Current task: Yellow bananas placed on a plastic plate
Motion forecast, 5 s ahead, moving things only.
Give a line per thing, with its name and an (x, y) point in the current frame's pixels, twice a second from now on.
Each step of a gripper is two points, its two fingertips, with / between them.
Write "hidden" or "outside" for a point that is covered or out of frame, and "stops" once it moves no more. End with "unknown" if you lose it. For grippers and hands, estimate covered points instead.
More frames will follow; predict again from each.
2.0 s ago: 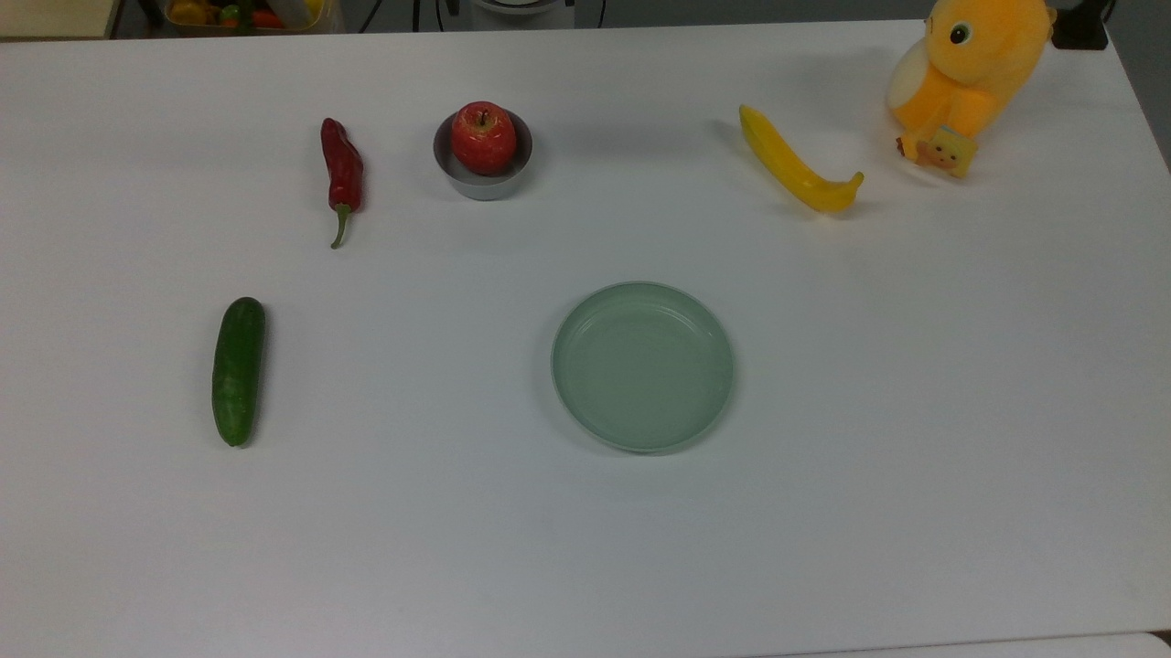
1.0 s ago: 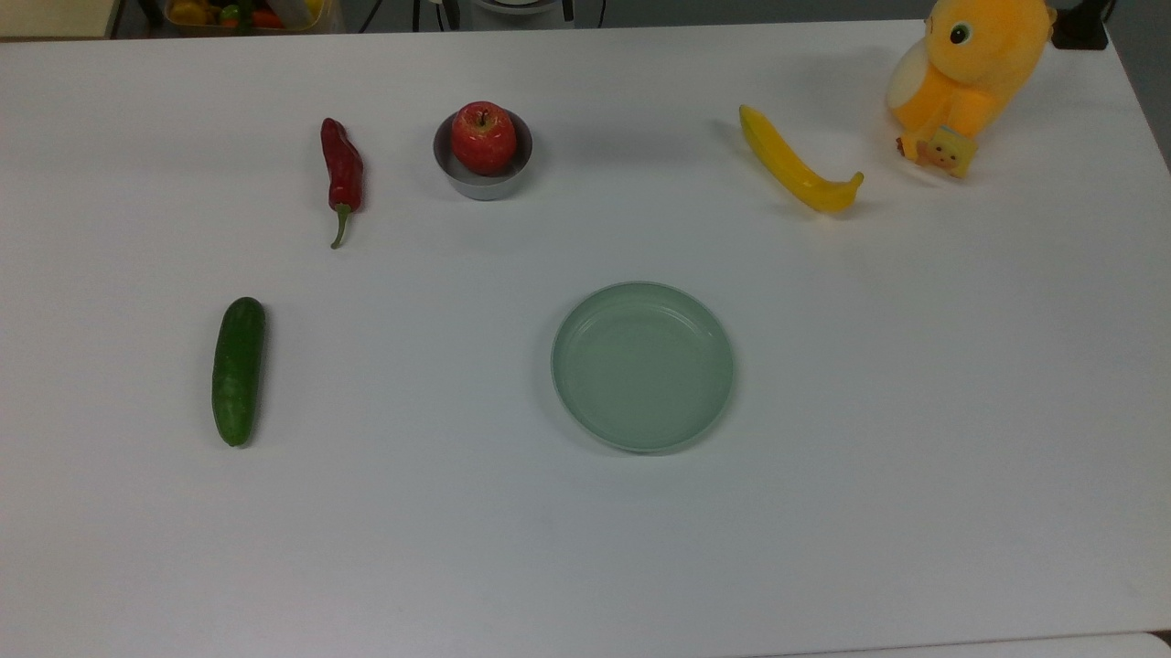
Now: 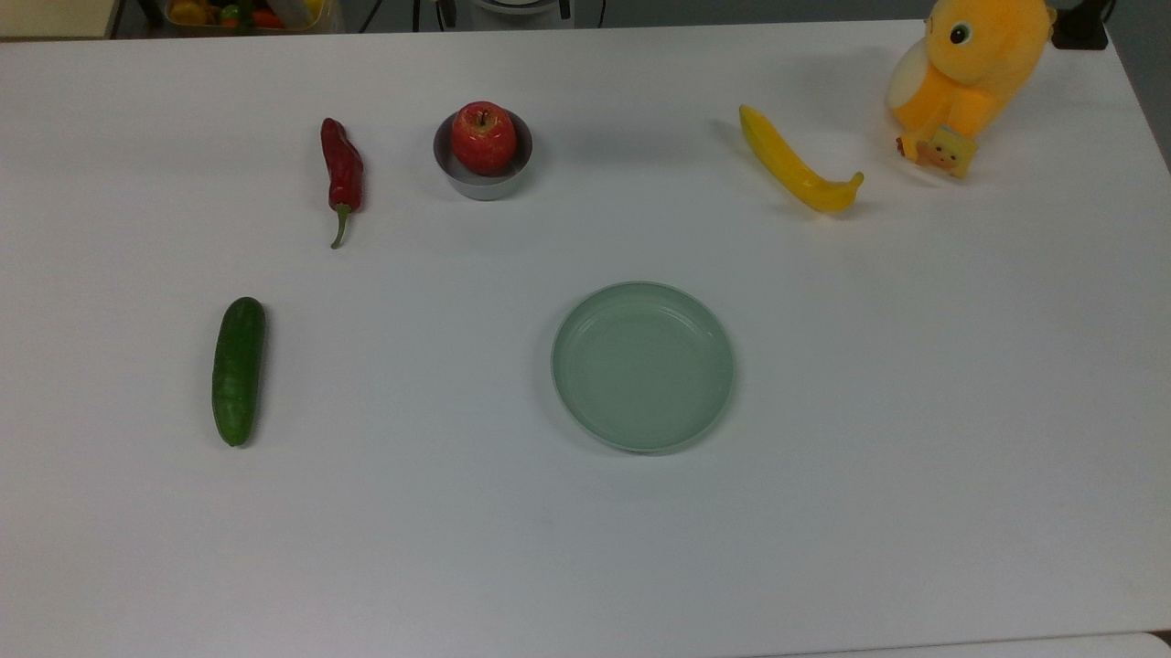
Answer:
black two-finger gripper: (450, 26)/(565, 16) (449, 26)/(564, 16) (448, 26)/(564, 16) (447, 24)/(562, 16) (446, 24)/(562, 16) (446, 24)/(562, 16) (446, 24)/(562, 16) (446, 24)/(562, 17) (446, 27)/(561, 18) (440, 41)/(552, 26) (469, 71)/(571, 43)

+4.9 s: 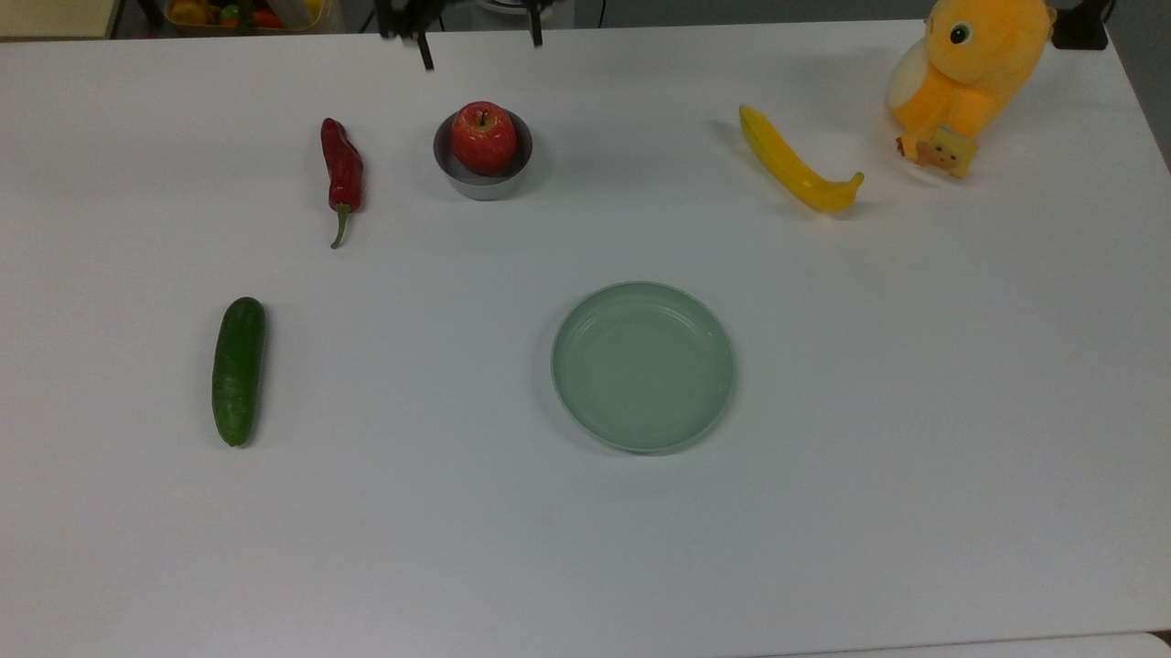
yellow banana: (796, 166) (796, 166) (796, 166) (796, 166) (796, 166) (795, 167) (795, 170) (791, 179) (745, 241) (667, 346) (638, 370)
black two-finger gripper: (430, 69)/(538, 46) (562, 76)/(652, 36) (685, 86)/(757, 33) (763, 109)/(825, 56) (775, 150)/(835, 104) (770, 187)/(818, 151) (779, 192)/(804, 167) (773, 205)/(801, 180) (726, 267)/(759, 245) (651, 362)/(684, 347) (624, 388)/(655, 374)

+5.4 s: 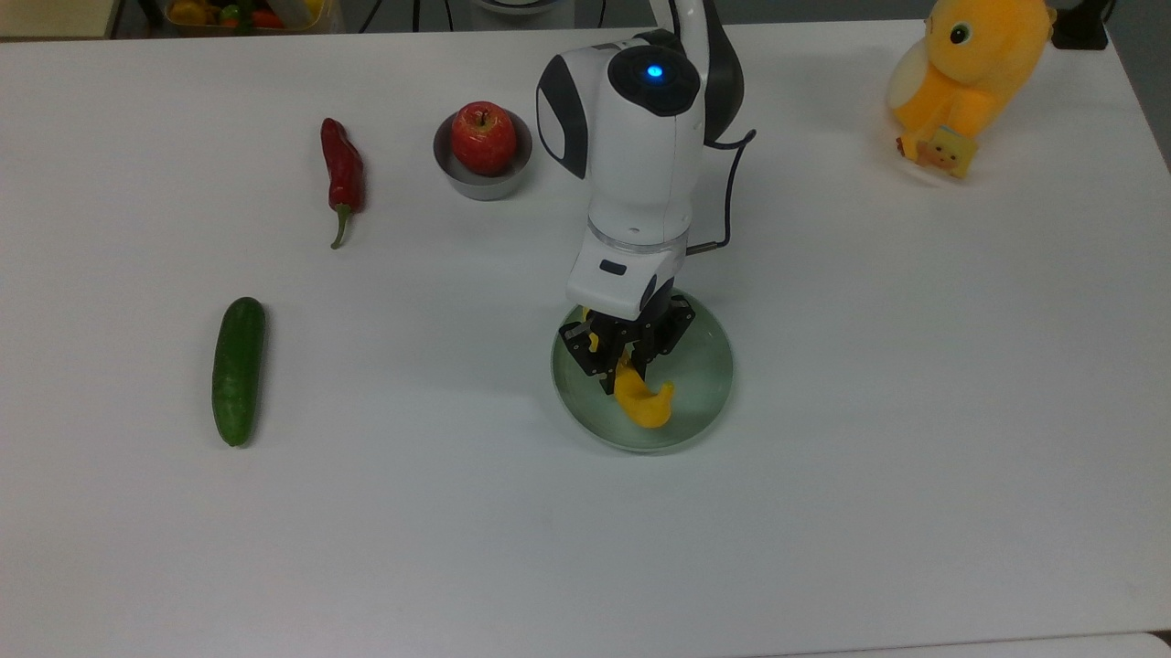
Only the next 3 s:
black two-finger gripper: (609, 393)/(640, 378) (604, 395)/(642, 384) (582, 393)/(664, 369) (566, 335)/(661, 319) (516, 172)/(630, 166) (463, 22)/(584, 20) outside

